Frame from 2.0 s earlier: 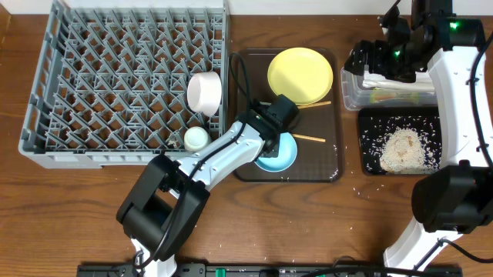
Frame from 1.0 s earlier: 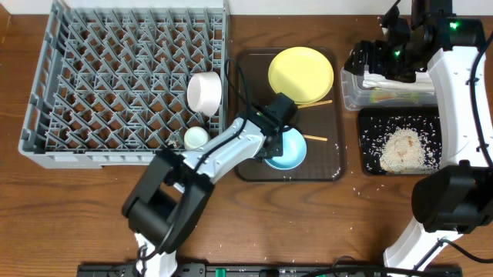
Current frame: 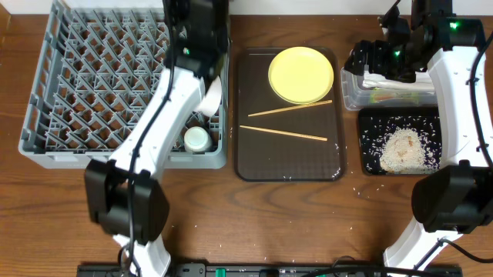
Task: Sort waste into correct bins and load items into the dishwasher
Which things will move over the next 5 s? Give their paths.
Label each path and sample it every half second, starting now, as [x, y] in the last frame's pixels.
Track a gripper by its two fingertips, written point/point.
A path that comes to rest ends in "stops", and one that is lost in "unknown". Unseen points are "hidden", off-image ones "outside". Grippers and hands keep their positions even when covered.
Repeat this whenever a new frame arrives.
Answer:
light blue bowl: hidden [176, 14] [183, 18] [192, 24] [199, 35] [203, 45] [206, 48] stops
robot's left gripper: outside [159, 10]/[160, 10] [168, 18]/[169, 18] [173, 25]/[175, 25] [201, 28]/[207, 30] [205, 28]/[219, 34] [226, 41]/[250, 46] [267, 108]/[285, 103] [274, 128]/[288, 119] [275, 131]/[286, 123] [274, 136]/[284, 126]

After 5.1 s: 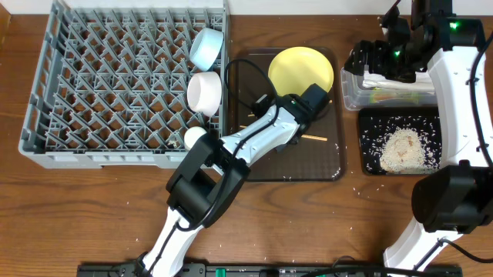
wooden chopstick: [283, 133] [283, 143] [282, 143] [246, 105] [222, 97] [200, 98] [178, 98] hidden hidden hidden hidden
robot's left gripper: [274, 135]/[283, 127] [282, 144]/[284, 143] [282, 142]/[283, 142] [261, 93]/[263, 93] [159, 73]/[161, 73] [161, 80]/[162, 80] [164, 88]/[180, 90] [157, 72]/[176, 73] [198, 80]/[216, 82] [252, 97]/[265, 95] [272, 99]/[285, 97]

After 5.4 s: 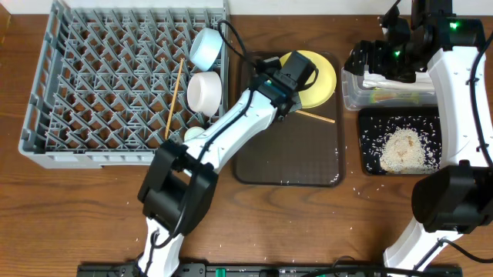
robot's left gripper: [270, 102]/[283, 99] [272, 108]/[281, 104] [267, 111]/[275, 106] [267, 110]/[275, 106] [261, 108]/[275, 101] [259, 102]/[273, 95] stops

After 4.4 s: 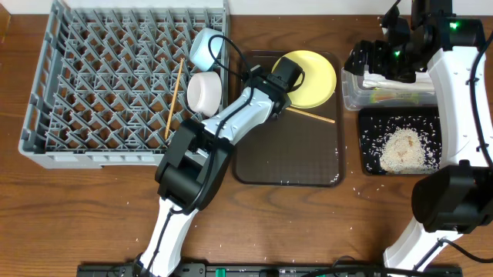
yellow plate: [303, 78] [303, 78] [303, 80] [302, 81] [302, 81] [302, 81] [302, 81] [302, 81] [306, 87] [304, 83] [270, 59]
wooden chopstick: [293, 110] [293, 110] [293, 111] [293, 112] [293, 112] [293, 112] [293, 112] [293, 112] [285, 128] [277, 152] [275, 161]
robot's left gripper: [261, 107]/[274, 100] [261, 108]/[274, 101] [258, 101]/[270, 94] [260, 114]/[266, 111] [249, 123]/[263, 120] [255, 86]/[273, 83] [255, 78]/[272, 74] [269, 87]/[286, 84] [277, 90]/[278, 89] [272, 89]/[273, 89] [241, 60]/[242, 60]

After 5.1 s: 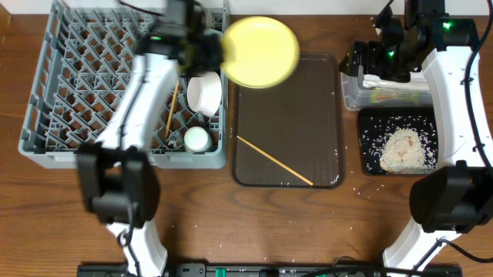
yellow plate: [260, 52] [168, 31] [151, 34] [152, 38] [158, 42] [164, 45] stops
robot's left gripper: [221, 57]/[222, 57] [116, 31]/[117, 31] [98, 26]/[99, 26] [124, 35]/[125, 35] [118, 35]/[146, 42] [109, 25]/[145, 31] [178, 66]/[216, 68] [229, 107]/[262, 105] [246, 117]/[277, 116] [256, 103]/[284, 100] [245, 126]/[269, 118]

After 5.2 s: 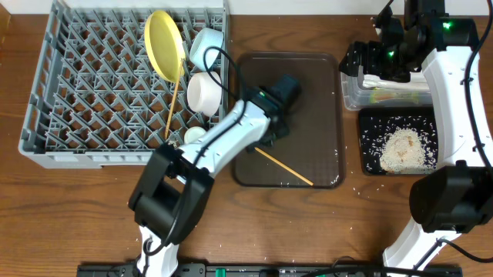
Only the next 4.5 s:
wooden chopstick: [275, 161] [275, 161] [275, 161] [278, 155] [277, 142] [248, 115] hidden [173, 104] stops
robot's left gripper: [250, 140]/[273, 130] [255, 151]/[276, 138] [254, 154]/[274, 142] [269, 146]/[270, 145] [275, 131]/[277, 131] [246, 92]/[248, 92] [171, 75]/[173, 75] [168, 81]/[179, 84] [157, 84]/[178, 86] [134, 92]/[159, 89]

